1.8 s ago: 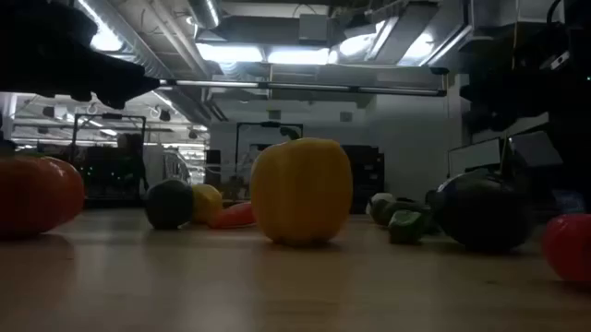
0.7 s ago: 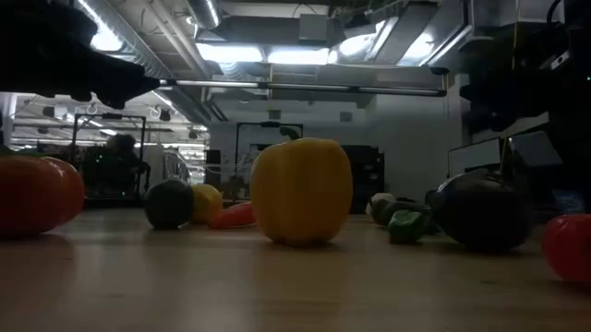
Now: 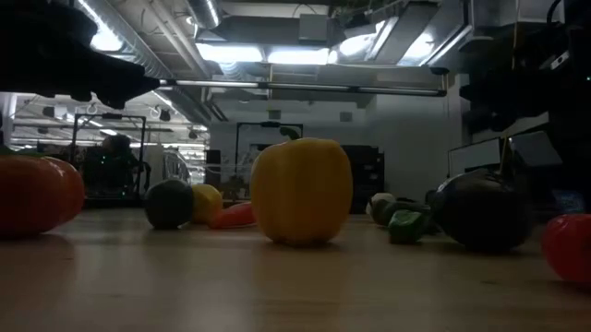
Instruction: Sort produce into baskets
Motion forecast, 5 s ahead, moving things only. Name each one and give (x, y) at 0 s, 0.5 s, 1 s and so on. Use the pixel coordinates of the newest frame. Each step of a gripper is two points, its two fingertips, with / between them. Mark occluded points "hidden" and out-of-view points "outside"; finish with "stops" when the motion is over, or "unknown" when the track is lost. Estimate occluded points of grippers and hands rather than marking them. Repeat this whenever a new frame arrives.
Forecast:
small pale vegetable: hidden hidden hidden hidden hidden hidden hidden hidden hidden (440, 136) (520, 101)
robot's left gripper: (158, 83)/(143, 72) (158, 83)/(143, 72) (161, 85)/(151, 72) (162, 89)/(155, 74) stops
robot's right gripper: (461, 93)/(461, 93) (458, 88)/(456, 95) (464, 57)/(456, 74) (451, 71)/(446, 81) (459, 173)/(450, 170) (461, 215)/(451, 207) (465, 225)/(454, 217) (458, 224)/(451, 218) (459, 223)/(452, 219) (437, 171)/(431, 172) (516, 89)/(499, 105)

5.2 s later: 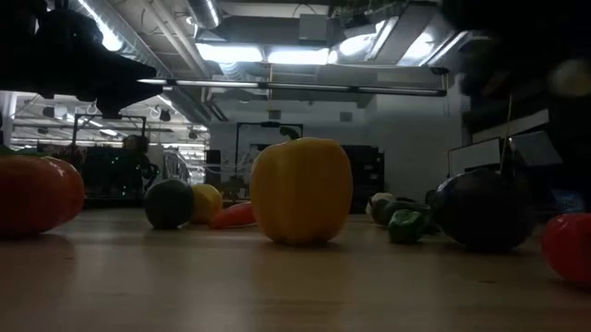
robot's right gripper: outside outside outside outside outside outside (438, 115)/(415, 118) (387, 177)/(375, 173) (389, 190)/(376, 188) (386, 211)/(373, 208) (387, 211)/(378, 208)

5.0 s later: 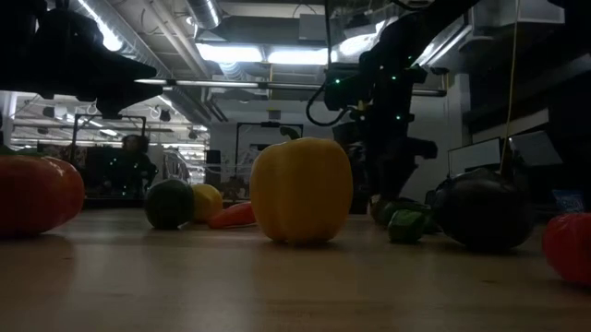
off-white garlic bulb: (382, 206) (395, 171) (472, 100) hidden hidden hidden hidden hidden hidden hidden hidden
robot's left gripper: (162, 90)/(156, 74) (162, 90)/(156, 74) (162, 90)/(156, 74) (162, 90)/(156, 74) (162, 90)/(156, 74) (162, 90)/(156, 74) (162, 90)/(155, 72) (167, 59)/(158, 35) (213, 46)/(211, 22) (238, 65)/(246, 44) (241, 103)/(260, 80)
robot's right gripper: (387, 211)/(378, 208) (396, 160)/(386, 164) (485, 79)/(462, 101) outside outside outside outside outside (474, 59)/(450, 58) (429, 85)/(419, 83) (417, 114)/(412, 110)

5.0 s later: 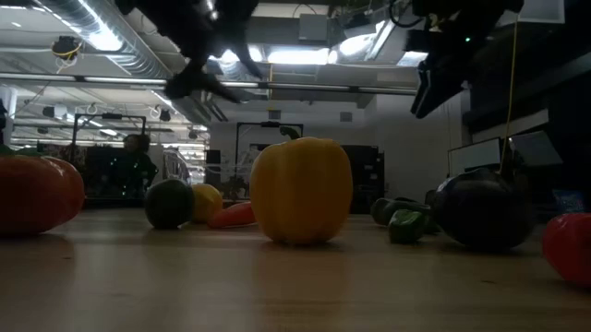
yellow lemon: (202, 204) (202, 204) (202, 204) (202, 204) (200, 203) (198, 202) (196, 203) (211, 185) (236, 155) (260, 125) (253, 151)
robot's left gripper: (241, 103)/(260, 80) (216, 141)/(246, 121) (172, 159)/(211, 150) (178, 187)/(216, 181) (182, 197)/(218, 191) (181, 206)/(219, 199) (183, 206)/(213, 201) (197, 202)/(227, 194) (265, 140)/(284, 123) (254, 127)/(268, 114) (252, 145)/(264, 140)
robot's right gripper: (417, 114)/(412, 110) (401, 102)/(398, 101) stops

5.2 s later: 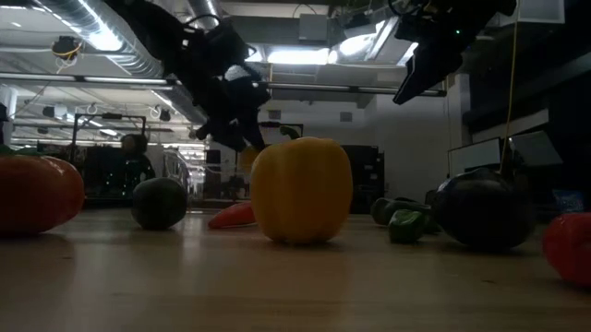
yellow lemon: (251, 160) (249, 166) (249, 166) (250, 170) (253, 197) (257, 198) stops
robot's left gripper: (251, 154)/(263, 150) (251, 160)/(263, 156) (251, 159)/(262, 156) (250, 159)/(261, 156) (246, 154)/(264, 146) (173, 106)/(198, 82) (35, 92)/(102, 71) outside/(44, 117) outside/(54, 118) outside/(63, 150) outside/(63, 178)

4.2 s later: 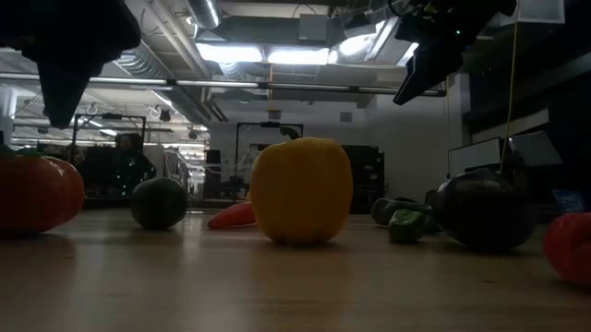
red tomato: (20, 195) (19, 194) (17, 193) (24, 193) (112, 146) (209, 111) (226, 150) (234, 177) (233, 184) (230, 192) (228, 195)
robot's left gripper: outside/(59, 128) outside/(64, 163) outside/(71, 178) outside/(58, 204) (81, 163)/(140, 145) (209, 124)/(245, 101) (227, 151)/(253, 139) (225, 187)/(249, 181) stops

